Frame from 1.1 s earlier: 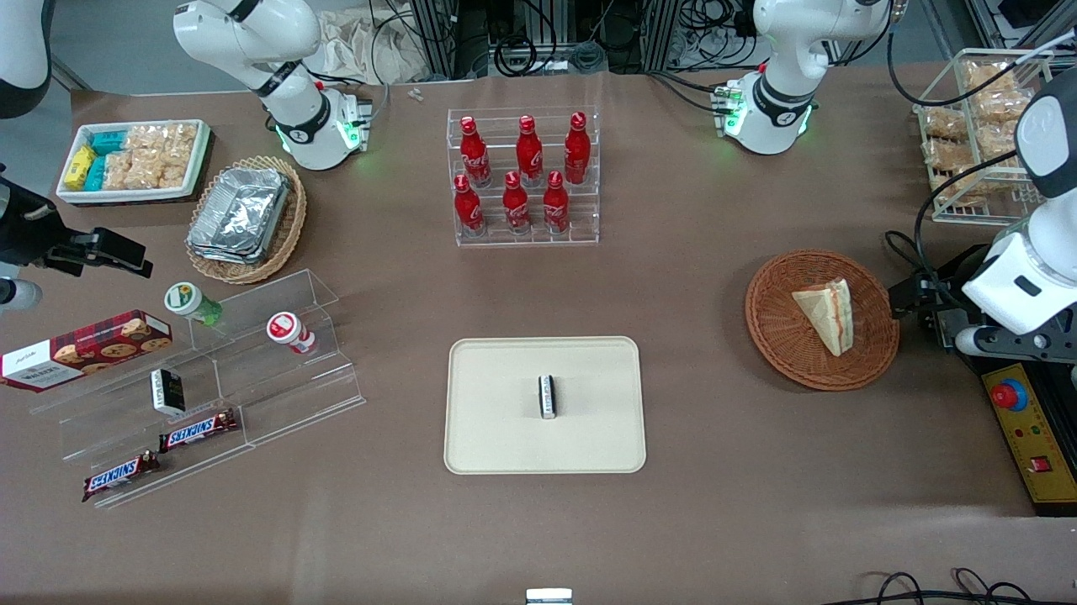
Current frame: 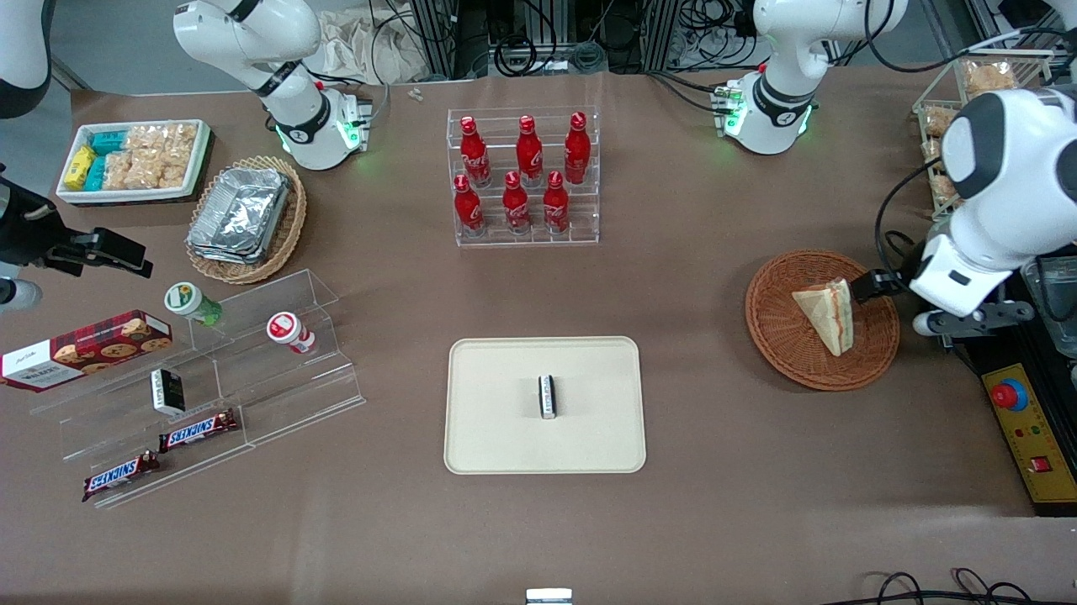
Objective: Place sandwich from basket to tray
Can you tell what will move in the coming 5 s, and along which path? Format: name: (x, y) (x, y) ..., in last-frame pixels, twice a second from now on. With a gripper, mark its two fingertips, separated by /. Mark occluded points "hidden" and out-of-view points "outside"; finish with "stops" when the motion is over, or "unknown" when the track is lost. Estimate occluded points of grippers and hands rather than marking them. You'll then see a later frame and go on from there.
wrapped triangular sandwich: (828, 313) (828, 313) (828, 313) (828, 313) (828, 313) (828, 313) (828, 315) (803, 301) (771, 292) (645, 369) (621, 408)
gripper: (860, 300)/(917, 292) (836, 288)/(884, 272) (825, 293)/(867, 276) (817, 293)/(857, 278) (816, 299)/(851, 281) (816, 303)/(830, 293) (816, 303)/(826, 296) (855, 268)/(866, 263) (763, 260)/(776, 258) (639, 336)/(649, 335) (610, 384)/(619, 382)

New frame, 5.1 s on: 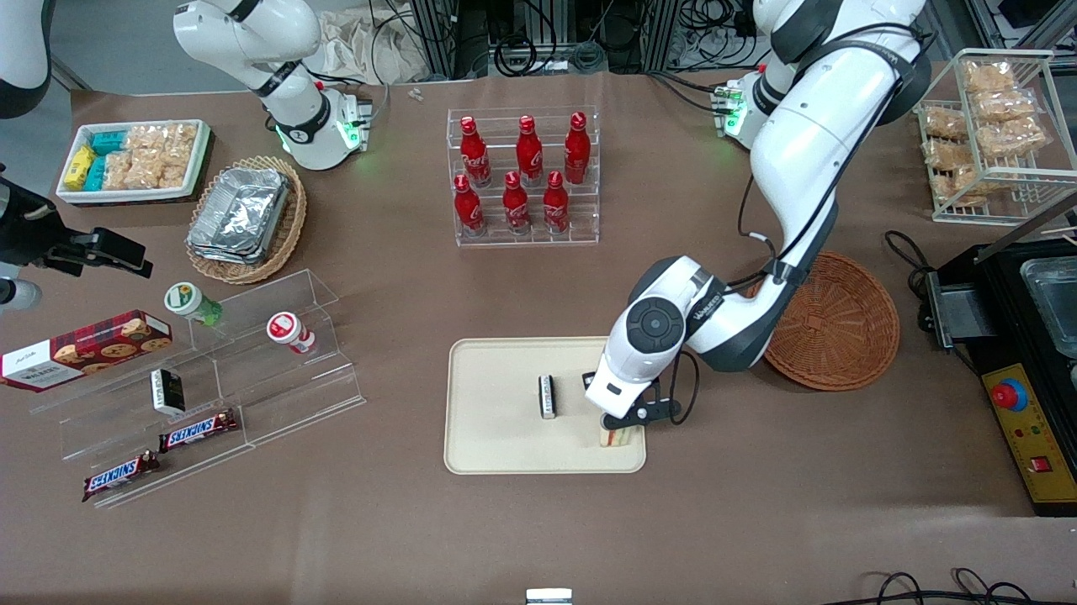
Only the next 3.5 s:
gripper: (610, 389)/(620, 387) (612, 397)/(626, 394) (601, 401)/(644, 392) (605, 407)/(653, 397) (658, 365)/(715, 356) (711, 324)/(771, 316) (780, 319)/(842, 309) (916, 284)/(982, 280)

